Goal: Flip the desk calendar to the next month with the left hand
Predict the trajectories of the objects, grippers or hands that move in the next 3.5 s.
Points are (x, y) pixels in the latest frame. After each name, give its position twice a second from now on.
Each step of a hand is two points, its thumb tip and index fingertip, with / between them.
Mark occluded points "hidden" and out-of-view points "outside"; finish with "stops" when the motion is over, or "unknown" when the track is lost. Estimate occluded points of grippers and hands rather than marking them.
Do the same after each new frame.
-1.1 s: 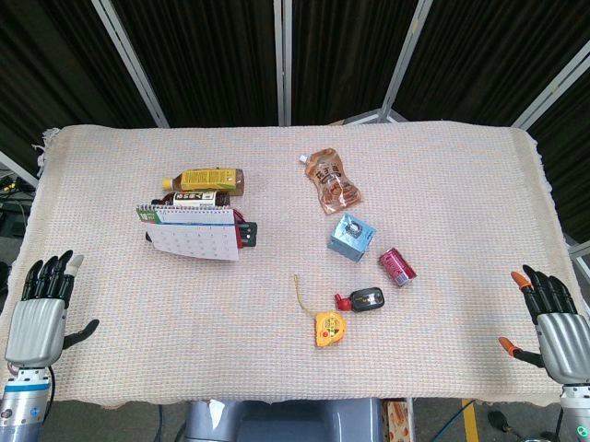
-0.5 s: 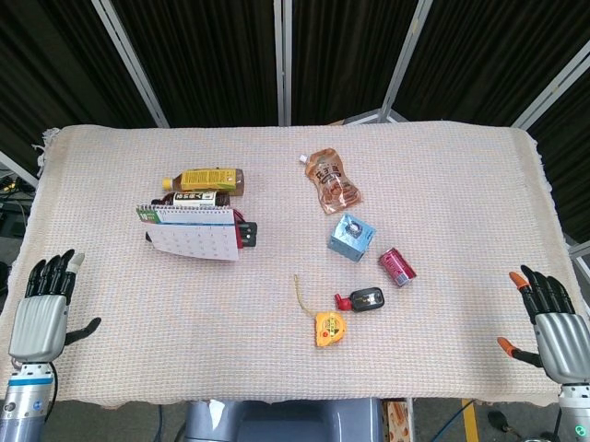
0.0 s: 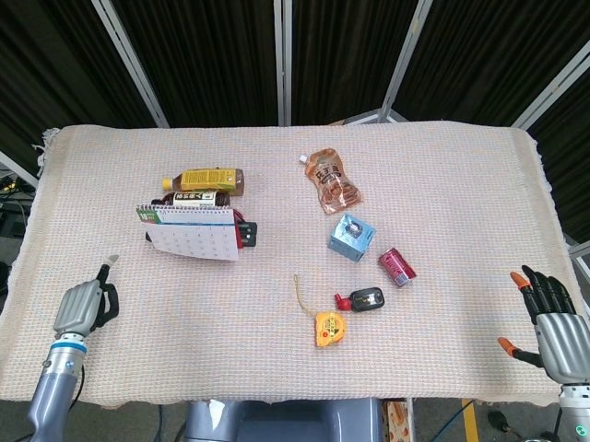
spiral-bound desk calendar: (192, 232) (192, 232) (192, 233) (193, 235) (195, 231) (194, 221) (191, 209) (195, 227)
left robot hand: (112, 285)/(115, 256) (132, 274)/(138, 249) (146, 267)/(152, 241) (156, 261)/(163, 238) (163, 254)/(174, 232) (166, 243)/(178, 218) (160, 236)/(169, 196) (168, 257)/(170, 195)
right robot hand: (500, 339)/(513, 274) (503, 338)/(518, 272) (506, 336)/(522, 270) stops

